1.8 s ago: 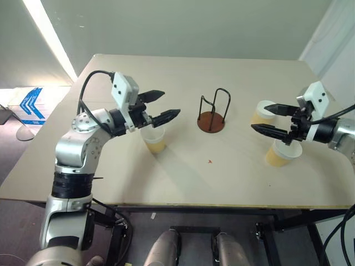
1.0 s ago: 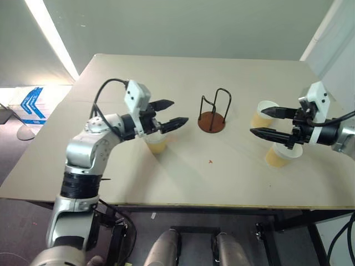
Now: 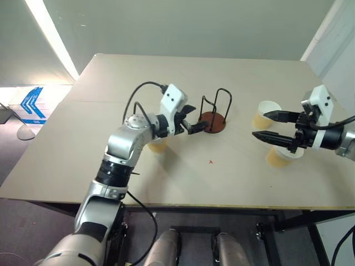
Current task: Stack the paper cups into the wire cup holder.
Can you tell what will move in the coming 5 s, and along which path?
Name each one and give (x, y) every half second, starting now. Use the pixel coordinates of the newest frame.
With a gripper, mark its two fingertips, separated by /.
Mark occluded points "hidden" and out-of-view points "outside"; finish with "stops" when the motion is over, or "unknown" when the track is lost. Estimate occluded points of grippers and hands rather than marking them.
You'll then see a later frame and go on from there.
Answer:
wire cup holder with wooden base: (214, 113) (216, 113) (218, 114) (219, 118) (221, 130) (222, 144) (223, 156) stops
left gripper: (196, 108)/(209, 123) (210, 109)/(224, 123) (222, 110)/(236, 124) (222, 115)/(229, 123) (223, 128)/(224, 130) (224, 144)/(224, 146) (221, 156)/(220, 161) (212, 143)/(208, 163) (201, 127)/(199, 154) (194, 116)/(197, 143) (192, 112)/(197, 138)
right gripper: (263, 115)/(252, 133) (267, 116)/(255, 135) (270, 117)/(257, 136) (272, 120)/(259, 140) (274, 122)/(263, 145) (279, 126)/(270, 151) (283, 128)/(276, 155) (284, 130)/(275, 155) (289, 125)/(277, 147) (292, 127)/(281, 148) (293, 134)/(284, 155)

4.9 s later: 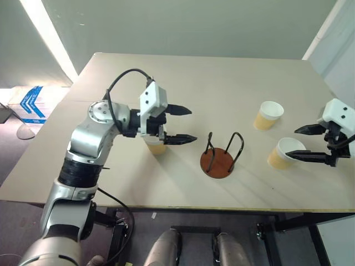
yellow paper cup: (285, 153) (285, 153) (279, 149) (253, 132) (234, 127) (226, 140) (219, 149) stops
yellow paper cup: (267, 115) (267, 115) (267, 115) hidden hidden hidden (266, 114) (264, 114) (264, 115) (244, 110) (224, 110)
left gripper: (192, 112)/(197, 139) (192, 112)/(197, 138) (191, 113)/(197, 138) (189, 117)/(193, 143) (188, 120)/(191, 145) (189, 120)/(191, 145) (189, 119)/(192, 144) (188, 116)/(193, 140) (188, 115)/(193, 140) (186, 119)/(190, 143) (184, 123)/(187, 148)
right gripper: (294, 131)/(285, 154) (287, 144)/(281, 161) (278, 149)/(274, 160) (254, 137)/(250, 145) (237, 132)/(235, 140) (234, 120)/(234, 139) (246, 100)/(246, 126) (267, 108)/(263, 123) (262, 117)/(260, 123) (245, 116)/(242, 122) (230, 118)/(226, 125)

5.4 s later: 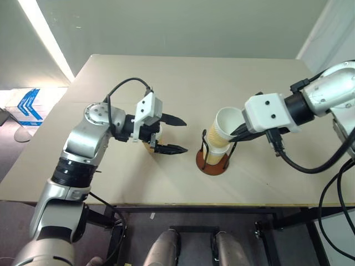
yellow paper cup: (226, 127) (223, 130) (220, 140) (218, 143) (217, 146) (217, 146) (217, 146) (217, 146) (221, 147) (224, 149) (224, 149)
yellow paper cup: (155, 139) (155, 139) (154, 138) (152, 138) (151, 137) (151, 136) (160, 125) (181, 103) (202, 100) (226, 117) (226, 131)
left gripper: (187, 125)/(188, 150) (186, 124)/(188, 150) (175, 126)/(177, 150) (162, 129)/(162, 152) (151, 133)/(151, 152) (152, 141)/(152, 145) (163, 134)/(164, 138) (181, 113)/(185, 119) (201, 111)/(204, 115) (224, 126)/(225, 132) (223, 136)/(224, 144)
right gripper: (230, 135)/(229, 141) (226, 137)/(225, 143) (231, 128)/(233, 141) (241, 116)/(240, 135) (249, 106)/(245, 130) (248, 106)/(242, 130) (246, 103)/(242, 129) (257, 128)/(254, 155) (258, 123)/(252, 151) (264, 123)/(255, 150) (267, 124)/(257, 150)

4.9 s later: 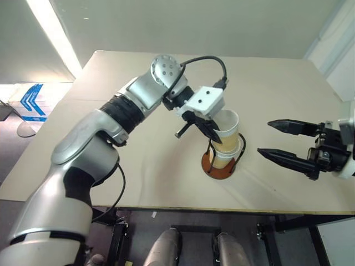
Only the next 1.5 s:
yellow paper cup: (225, 131) (228, 135) (225, 145) (225, 145)
left gripper: (221, 137)/(222, 144) (231, 114)/(229, 135) (219, 59)/(216, 91) (144, 83)/(164, 96)
right gripper: (267, 124)/(257, 150) (268, 123)/(258, 148) (272, 113)/(261, 134) (285, 109)/(270, 119)

